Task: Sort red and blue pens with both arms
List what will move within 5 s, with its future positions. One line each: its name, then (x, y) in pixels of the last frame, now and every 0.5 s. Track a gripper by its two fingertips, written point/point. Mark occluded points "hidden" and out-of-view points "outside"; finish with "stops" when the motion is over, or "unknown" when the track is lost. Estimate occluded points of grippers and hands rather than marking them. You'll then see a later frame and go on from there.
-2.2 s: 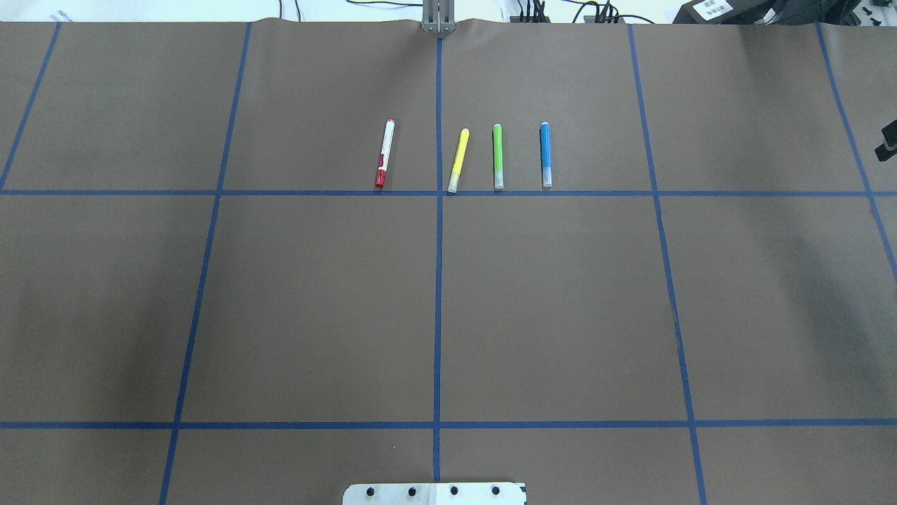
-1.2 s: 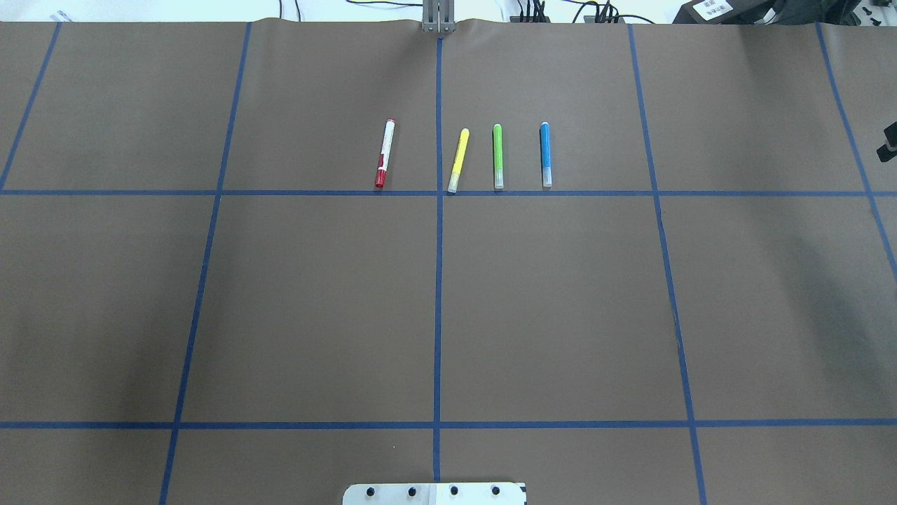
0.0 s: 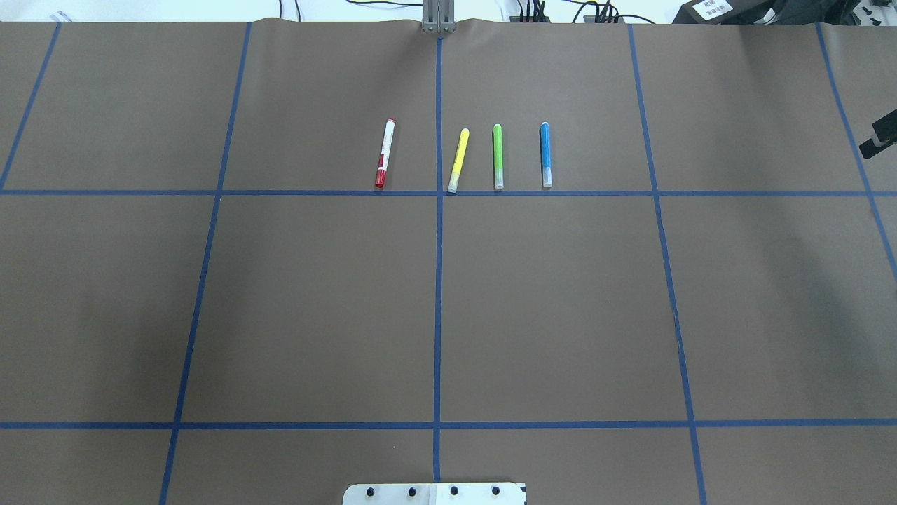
white marker with red cap: (385, 153) (385, 153) (385, 153) (385, 153) (385, 153) (385, 153) (385, 153) (386, 153) (386, 152) (386, 151) (327, 136)
robot's left gripper: outside (79, 171)/(125, 179) (230, 167)/(276, 176) (312, 150)/(357, 160) (348, 151)/(387, 162) (356, 158)/(390, 168) (364, 166)/(395, 175) (367, 171)/(396, 180) (371, 175)/(392, 182) (376, 174)/(384, 176) (320, 164)/(328, 165)
robot's right gripper: (866, 153)/outside (863, 154)/outside (856, 154)/outside (855, 154)/outside (851, 155)/outside (847, 157)/outside (845, 160)/(896, 156) (843, 164)/(894, 159) (843, 165)/(893, 161) (842, 165)/(893, 161) (830, 158)/(881, 155)

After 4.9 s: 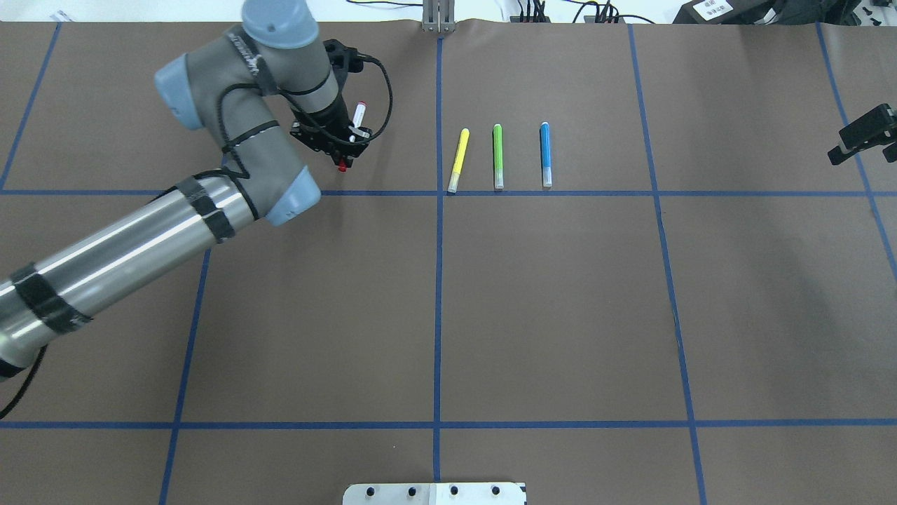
white marker with red cap: (352, 136) (226, 136) (97, 125) hidden hidden hidden hidden hidden hidden hidden hidden
robot's left gripper: (341, 163)/(349, 164) (219, 164)/(228, 164) (73, 151)/(83, 150) outside outside outside outside outside outside outside outside
robot's right gripper: (834, 160)/(885, 157) (812, 156)/(863, 154) (799, 159)/(851, 156) (794, 164)/(845, 160) (789, 168)/(841, 163) (774, 183)/(824, 176) (757, 188)/(809, 182) (731, 186)/(782, 182) stops

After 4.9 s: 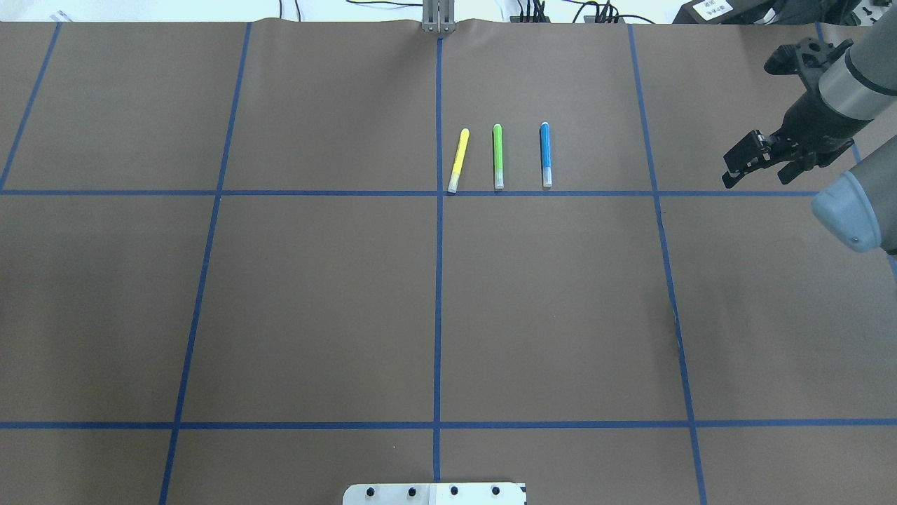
robot's right gripper: (727, 184)/(779, 180) (727, 184)/(779, 180) (727, 183)/(779, 179) (727, 183)/(779, 179) (727, 182)/(779, 178) (711, 174)/(763, 168) (658, 152)/(712, 145) (602, 137)/(653, 135) (556, 162)/(605, 164) (535, 169)/(578, 171) (532, 174)/(567, 175)

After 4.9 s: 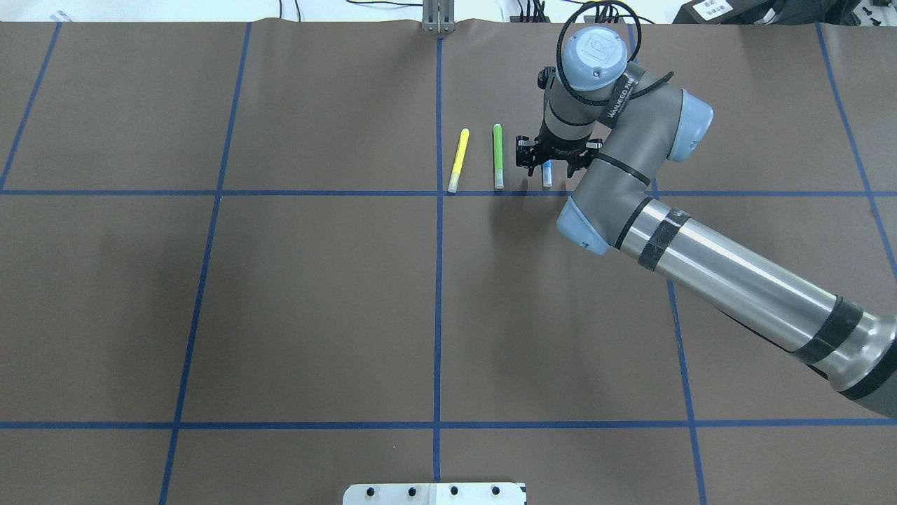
blue marker: (545, 154) (545, 154) (597, 143) (655, 131) (685, 125) hidden hidden hidden hidden hidden hidden
robot's right gripper: (532, 172)/(569, 173) (537, 179)/(562, 179) (547, 177)/(555, 177) (616, 163)/(624, 164) (739, 148)/(748, 149) (872, 177)/(882, 176) outside outside outside outside outside

